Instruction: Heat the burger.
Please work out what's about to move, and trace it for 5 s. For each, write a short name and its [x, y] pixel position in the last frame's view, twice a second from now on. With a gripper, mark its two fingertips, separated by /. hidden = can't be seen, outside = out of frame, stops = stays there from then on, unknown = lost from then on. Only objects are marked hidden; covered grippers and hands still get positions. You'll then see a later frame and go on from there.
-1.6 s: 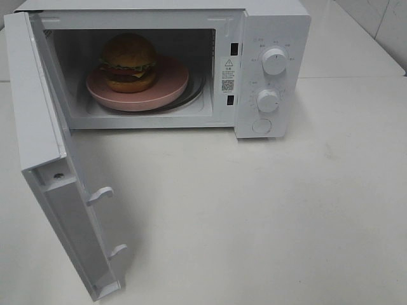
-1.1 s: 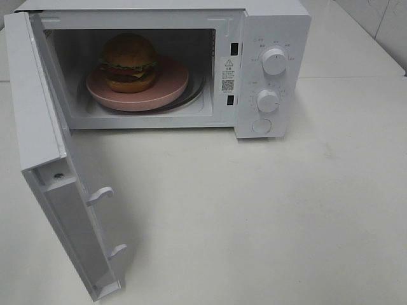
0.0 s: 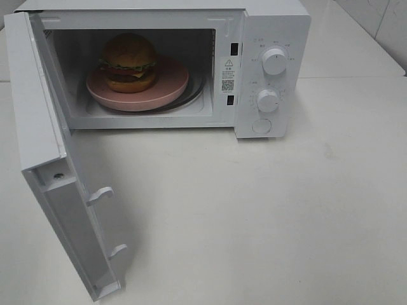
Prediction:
white microwave door: [58, 145] [58, 145] [58, 145] [58, 145] [58, 145] [58, 145] [63, 143] [87, 136] [116, 118] [131, 100] [134, 85]
left gripper: outside outside outside outside outside outside [11, 99]/[13, 106] [55, 109]/[57, 117] [102, 91]/[104, 100] [155, 77]/[158, 85] [182, 51]/[186, 55]

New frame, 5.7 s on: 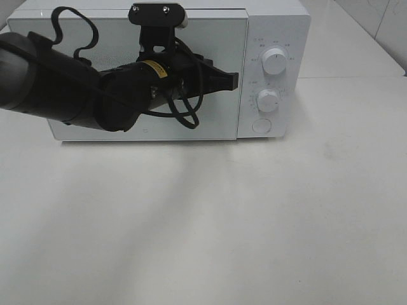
left gripper: [206, 61]/[212, 64] [201, 55]/[206, 58] [209, 133]/[213, 137] [173, 182]/[178, 185] [80, 154]/[86, 155] [8, 111]/[13, 112] outside outside outside outside outside

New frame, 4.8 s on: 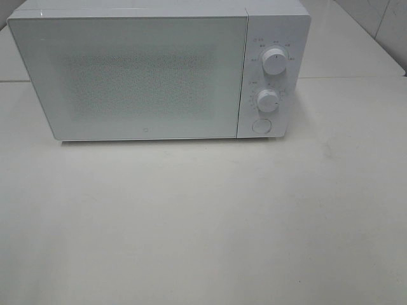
right gripper: outside outside outside outside outside outside [379, 71]/[404, 64] [367, 87]/[395, 85] [332, 110]/[366, 114] [293, 116]/[331, 120] [268, 108]/[306, 111]

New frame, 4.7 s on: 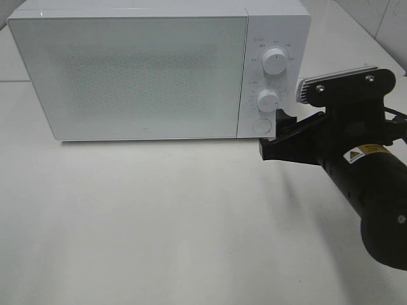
right gripper: [279, 114]/[318, 117] [261, 104]/[300, 107] [246, 95]/[287, 97] [247, 92]/[287, 94] [245, 97]/[283, 98] [256, 98]/[279, 100] [258, 96]/[277, 103] [263, 92]/[273, 108] [267, 90]/[266, 110] [268, 90]/[265, 111] [263, 85]/[258, 116]

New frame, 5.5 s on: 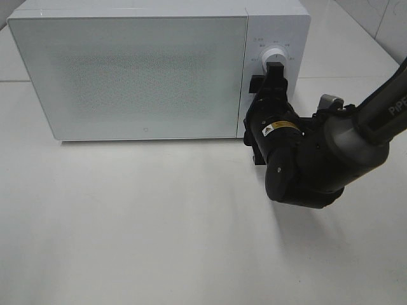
right gripper: [256, 80]/[250, 124] [229, 98]/[240, 122] [211, 132]/[223, 126] [225, 161]/[236, 152] [279, 172]/[286, 166] [358, 179]/[362, 175] outside outside outside outside outside

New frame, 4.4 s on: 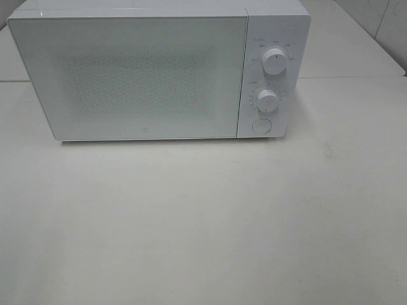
right gripper: outside outside outside [394, 65]/[399, 56] [362, 76]/[367, 69] [322, 103]/[327, 96] [271, 122]/[275, 117] [251, 123]/[256, 119] [258, 137]/[261, 133] [262, 147]/[264, 142] [254, 141]/[256, 135]

